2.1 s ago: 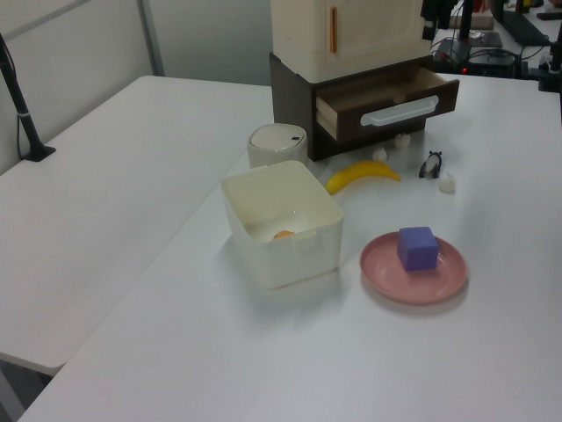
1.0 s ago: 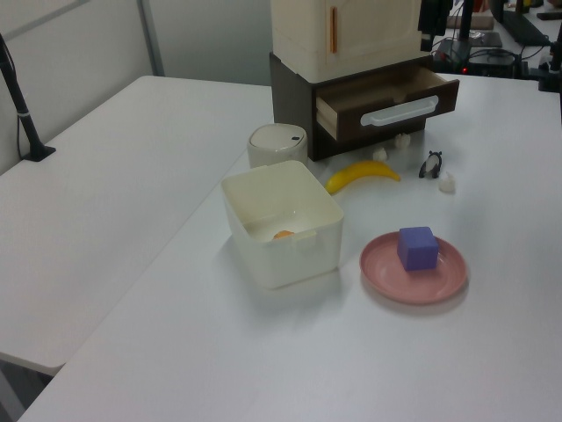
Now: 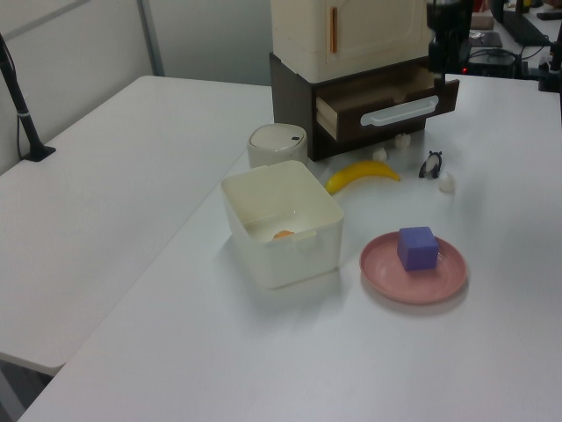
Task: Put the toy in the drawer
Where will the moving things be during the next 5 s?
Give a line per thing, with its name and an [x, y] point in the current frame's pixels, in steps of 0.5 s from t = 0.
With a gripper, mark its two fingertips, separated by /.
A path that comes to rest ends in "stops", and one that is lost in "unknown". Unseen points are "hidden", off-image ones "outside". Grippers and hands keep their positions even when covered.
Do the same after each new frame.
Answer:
black and white panda toy: [431, 164] [431, 164] [431, 164] [431, 164] [431, 164] [431, 164] [432, 164] [441, 160] [457, 152] stops
gripper: [453, 70]/[440, 89] [452, 101]/[443, 123] [446, 127]/[442, 152] [437, 143]/[432, 169] [436, 144]/[432, 171] [437, 150]/[433, 177] [439, 154]/[437, 181] [439, 166]/[438, 174] [432, 177]/[431, 182] [447, 141]/[440, 169] [458, 124]/[448, 153]

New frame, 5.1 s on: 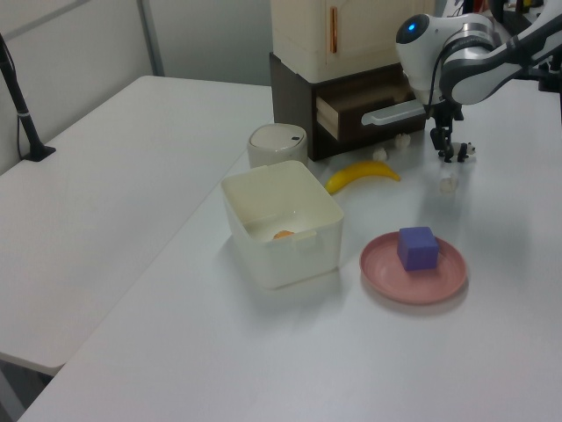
black and white panda toy: [457, 152] [457, 152] [457, 152] [457, 153] [457, 153] [454, 157] [442, 153] [424, 97] [413, 76] [401, 66] [392, 80]
crumpled white paper ball: [449, 184] [449, 184] [449, 184] [449, 184] [449, 184] [448, 187] [448, 195] stops
gripper: [460, 120]/[451, 150] [463, 119]/[455, 149] [464, 131]/[459, 161] [459, 138]/[454, 165] [458, 149]/[455, 167] [452, 156]/[450, 168] [441, 148]/[436, 159] [424, 98]/[415, 105] [411, 64]/[400, 68] [401, 62]/[388, 66] [406, 65]/[381, 71]

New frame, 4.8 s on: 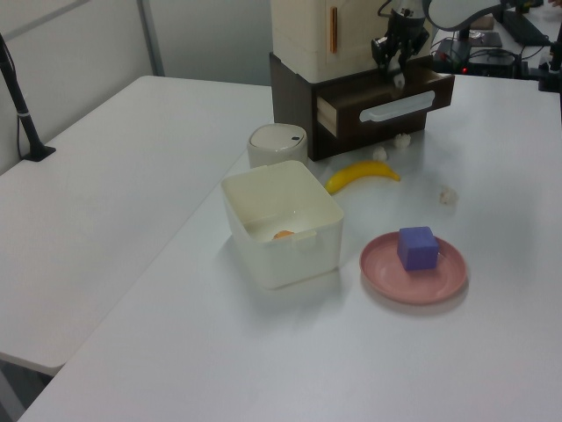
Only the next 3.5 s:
black and white panda toy: [396, 71] [385, 96] stops
gripper: [400, 69]/[383, 73] [410, 61]/[378, 69] [414, 59]/[382, 68] [425, 54]/[393, 67] [444, 19]/[421, 33] [438, 26]/[416, 41] [429, 33]/[409, 48] [431, 34]/[411, 49]

